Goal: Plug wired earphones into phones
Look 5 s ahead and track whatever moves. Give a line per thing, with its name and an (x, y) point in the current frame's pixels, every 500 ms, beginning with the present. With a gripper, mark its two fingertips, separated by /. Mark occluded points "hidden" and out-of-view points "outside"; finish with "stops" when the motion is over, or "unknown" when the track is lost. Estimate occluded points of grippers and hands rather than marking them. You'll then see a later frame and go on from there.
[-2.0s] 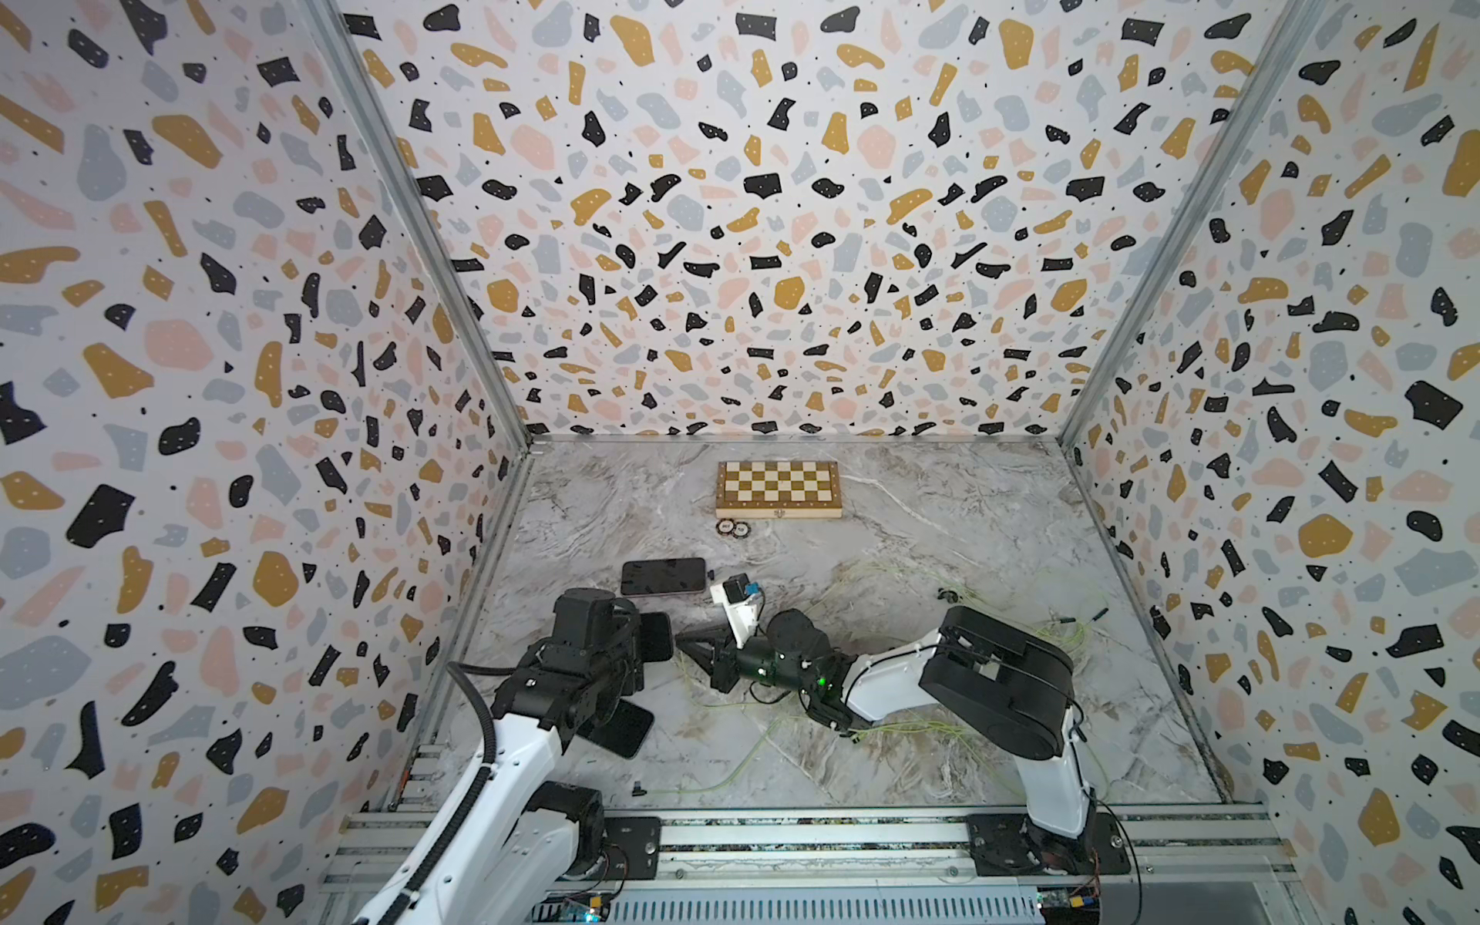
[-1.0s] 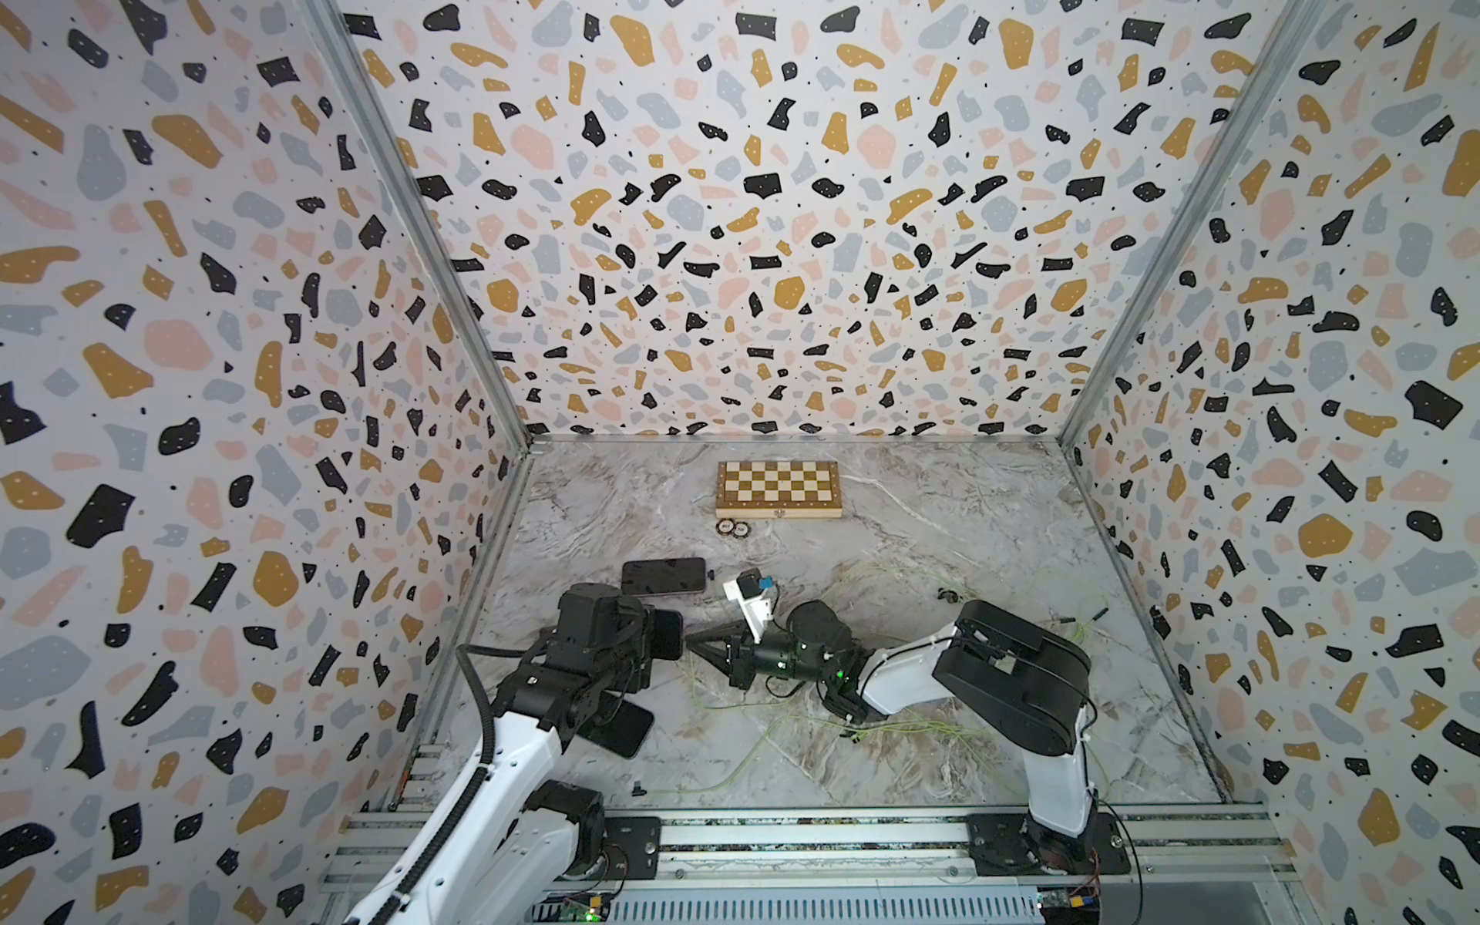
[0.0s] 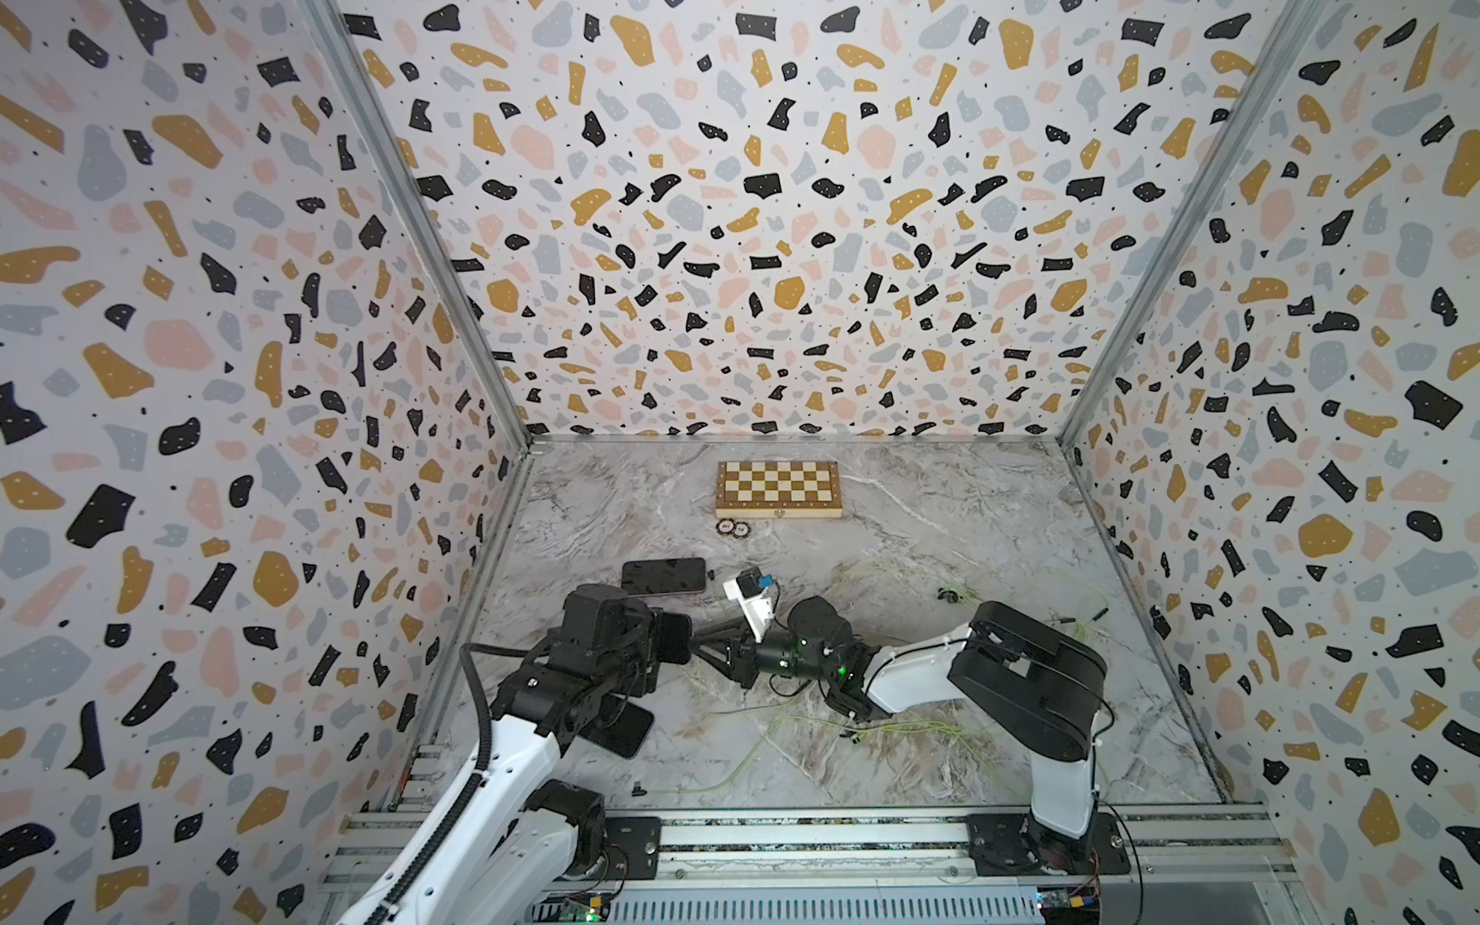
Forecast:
robot's left gripper: (657, 656)/(660, 612) (654, 658)/(659, 615) (653, 663)/(661, 622) (648, 666)/(661, 606) (601, 676)/(631, 613) (581, 745)/(622, 680) (581, 744)/(622, 680) (580, 743)/(621, 679) (579, 728)/(620, 666) (558, 701)/(605, 642) (545, 714)/(594, 653)
robot's right gripper: (688, 645)/(695, 637) (724, 634)/(751, 606) (755, 629)/(783, 607) (755, 635)/(784, 611) (722, 730)/(740, 692) (716, 800)/(722, 761) (723, 774)/(727, 746) (727, 771)/(727, 766) (759, 776)/(759, 775) (741, 774)/(743, 738) (727, 756)/(727, 738)

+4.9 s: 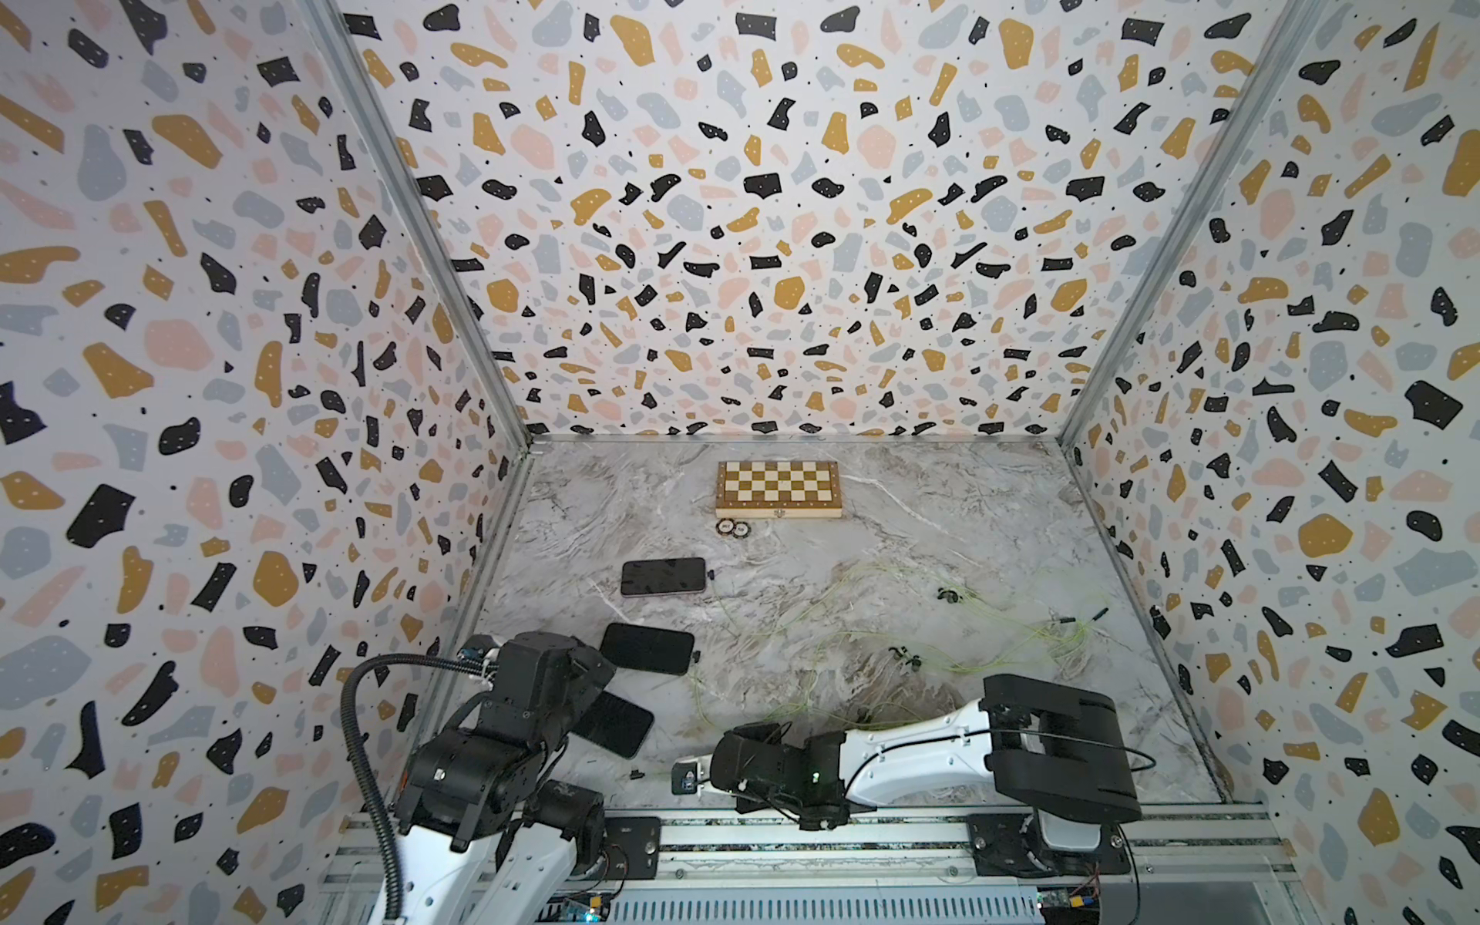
green wired earphones: (828, 738) (828, 736) (828, 735) (835, 728) (858, 698) (863, 686) (868, 675) stops
robot's left gripper: (546, 712)/(595, 652) (545, 717)/(593, 656) (546, 718)/(593, 657) (545, 717)/(595, 658) (578, 655)/(627, 618) (689, 603)/(707, 588) (737, 577)/(745, 572) (761, 574)/(767, 568) (780, 563)/(783, 557) stops
robot's right gripper: (729, 760)/(729, 741) (732, 745)/(731, 733) (736, 737)/(736, 736) (760, 729)/(760, 728) (803, 664)/(803, 663) (819, 634)/(819, 633) (833, 617)/(834, 617) (837, 616)/(838, 615) (842, 616)/(842, 616) stops

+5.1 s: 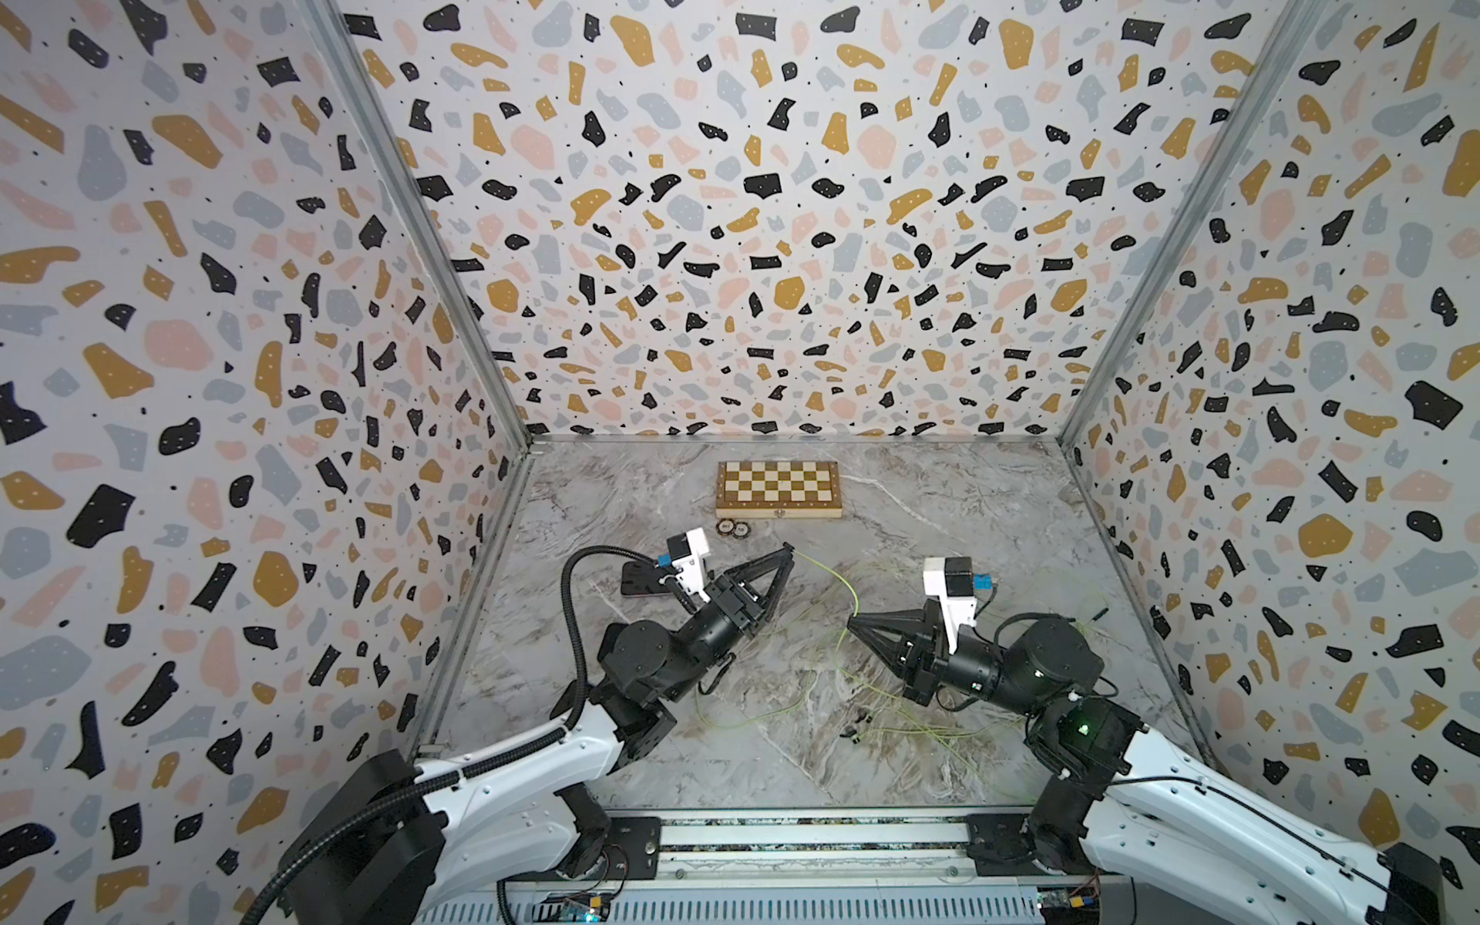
green wired earphones: (874, 675) (874, 673) (876, 676) (876, 677) (876, 678) (876, 680) (865, 682) (870, 691) (873, 701) stops
robot's left gripper: (788, 559)/(788, 554) (784, 555)/(784, 555) (785, 559)/(784, 553) (787, 560)/(786, 554) (786, 557)/(786, 554) (783, 554)/(783, 554) (780, 561)/(780, 561) (808, 591)/(808, 592) (810, 612)/(811, 614) stops
robot's right gripper: (850, 619)/(850, 618) (852, 619)/(852, 619) (856, 622)/(857, 621) (853, 627)/(853, 627) (852, 629)/(852, 628) (853, 635)/(853, 634) (846, 661)/(864, 621) (830, 647)/(834, 610) (824, 648)/(822, 624) (812, 637)/(811, 627) (810, 638)/(809, 624)

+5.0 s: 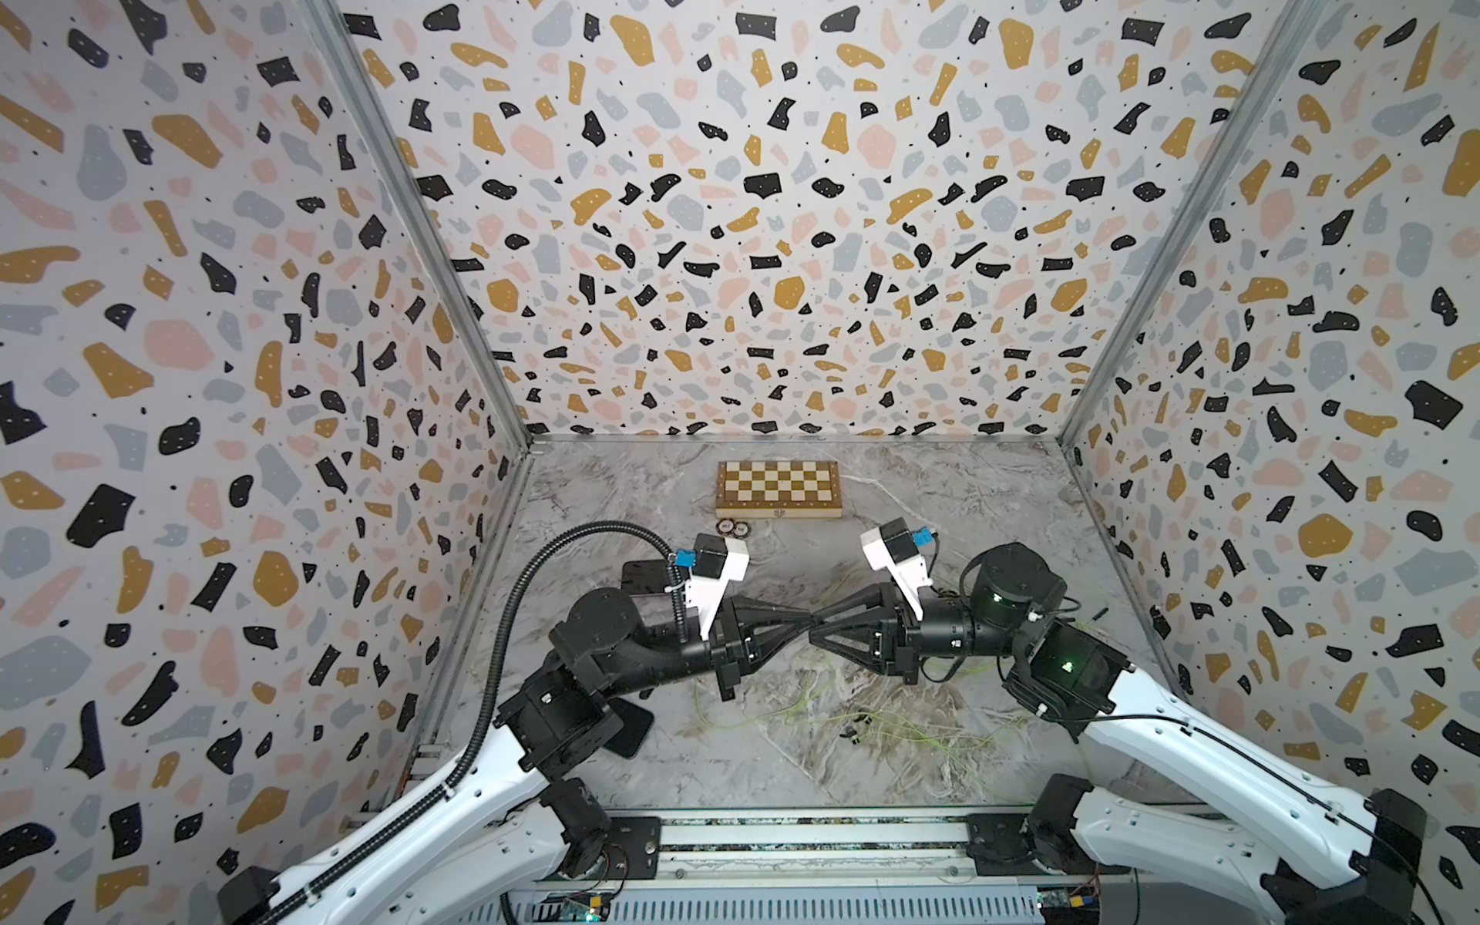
green wired earphones: (874, 705) (874, 705) (874, 705) (872, 707) (868, 715) (865, 721) (863, 725) (861, 726) (859, 728) (851, 734) (837, 738)
robot's left gripper: (809, 618)/(810, 620) (809, 619)/(810, 621) (809, 619)/(809, 621) (708, 585)/(748, 588) (604, 699)/(646, 647) (608, 744)/(635, 685) (600, 750)/(625, 689) (604, 742)/(625, 694) (608, 737)/(626, 695) (619, 741)/(634, 697) (633, 735)/(637, 688)
robot's right gripper: (810, 638)/(809, 624) (811, 634)/(811, 623) (811, 632)/(811, 628) (806, 622)/(808, 619) (817, 660)/(819, 658) (811, 670)/(814, 667) (805, 682)/(807, 679) (802, 685)/(805, 682) (795, 694)/(797, 691) (769, 699)/(771, 696) (726, 698)/(729, 695)

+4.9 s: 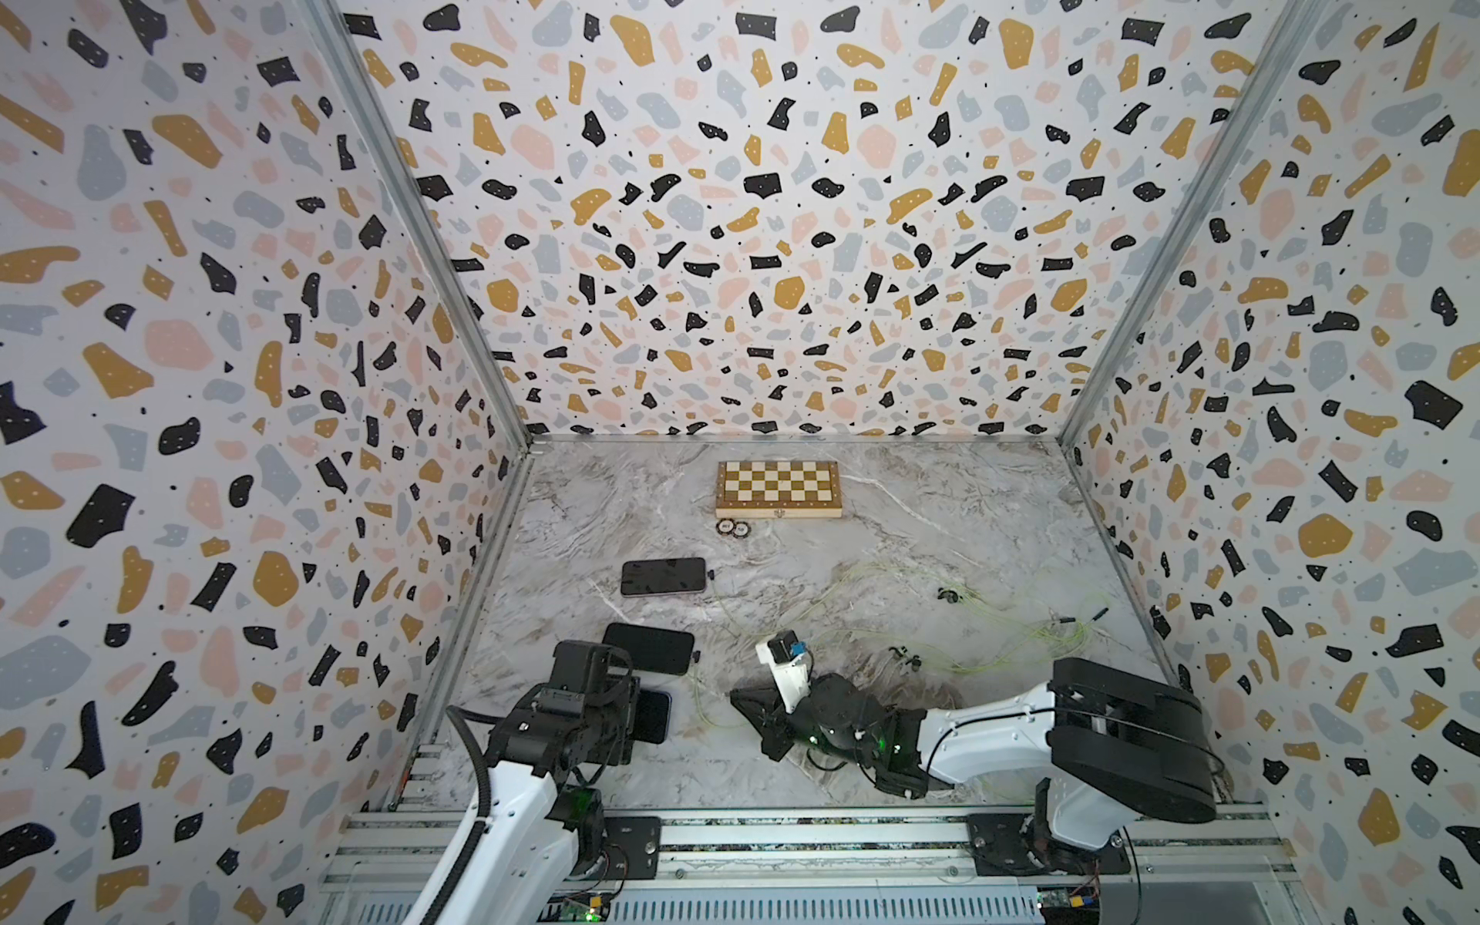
robot's left gripper: (630, 736)/(636, 690) (647, 717)/(644, 672) stops
robot's right gripper: (734, 697)/(737, 694) (703, 700)/(706, 698) (688, 691)/(690, 688) stops

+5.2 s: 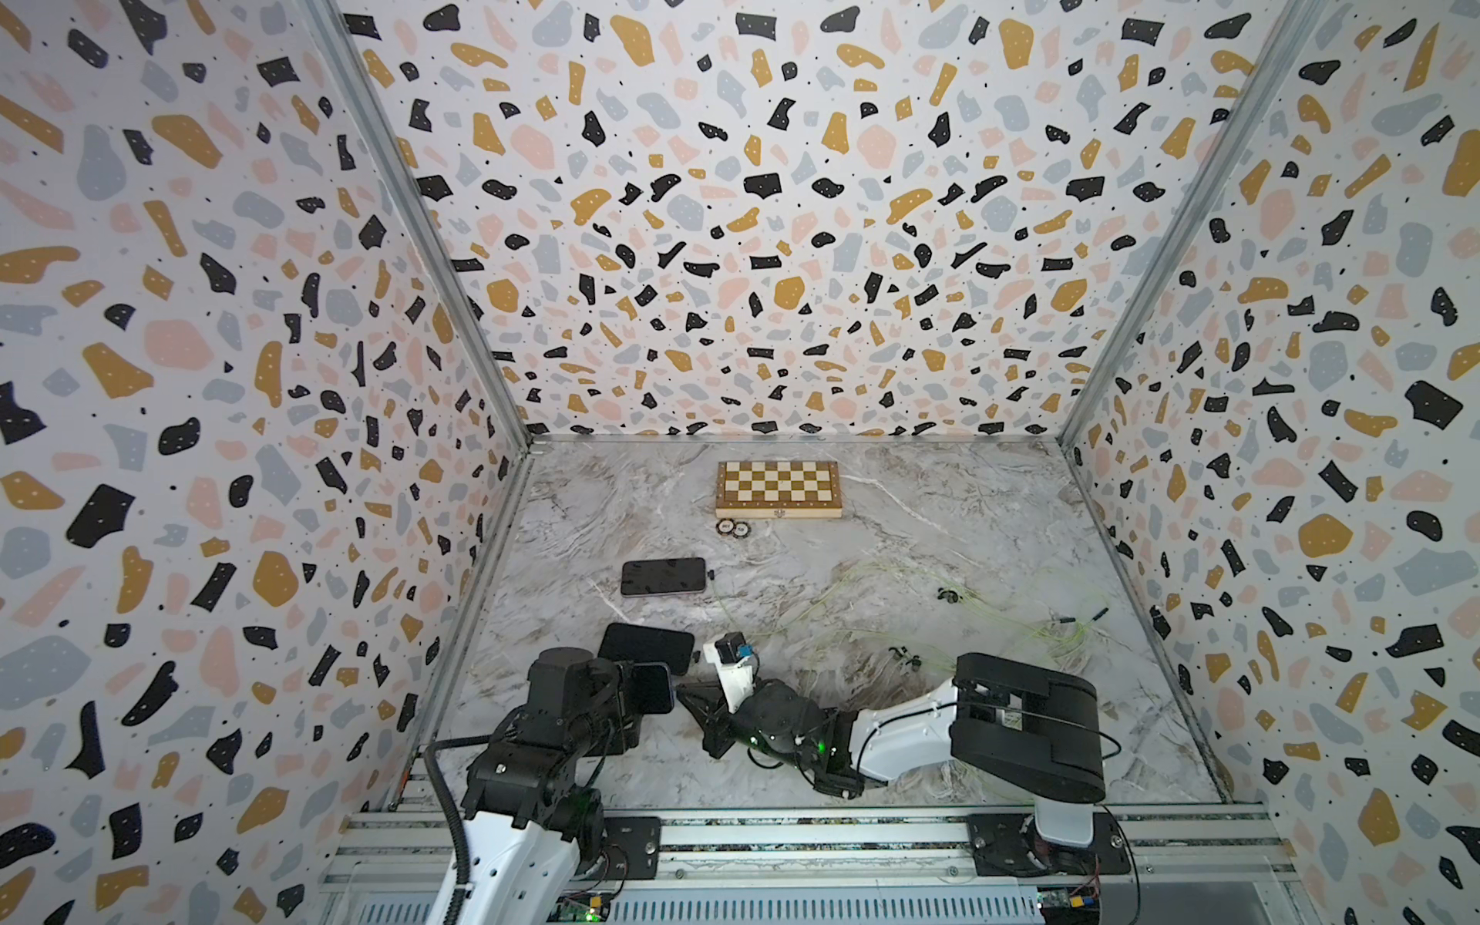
phone with blue back: (622, 687) (622, 687) (620, 684) (618, 684) (615, 687) (610, 690) (621, 699) (641, 712) (662, 726) stops
robot's left gripper: (640, 711)/(633, 666) (638, 708)/(630, 663) (637, 705)/(628, 661) (639, 703)/(628, 659) (633, 705)/(623, 661) (627, 708)/(618, 664) (625, 713)/(616, 669) (622, 718)/(613, 673) (630, 704)/(625, 674) (624, 732)/(624, 684) (555, 738)/(572, 667)
robot's right gripper: (677, 694)/(680, 692) (674, 692)/(677, 690) (671, 689)/(674, 687) (669, 690)/(672, 688) (666, 689)/(669, 686) (661, 691)/(664, 689) (654, 697)/(658, 695) (649, 704)/(653, 700) (642, 718)/(664, 693) (685, 697)/(709, 678) (650, 730)/(682, 704)

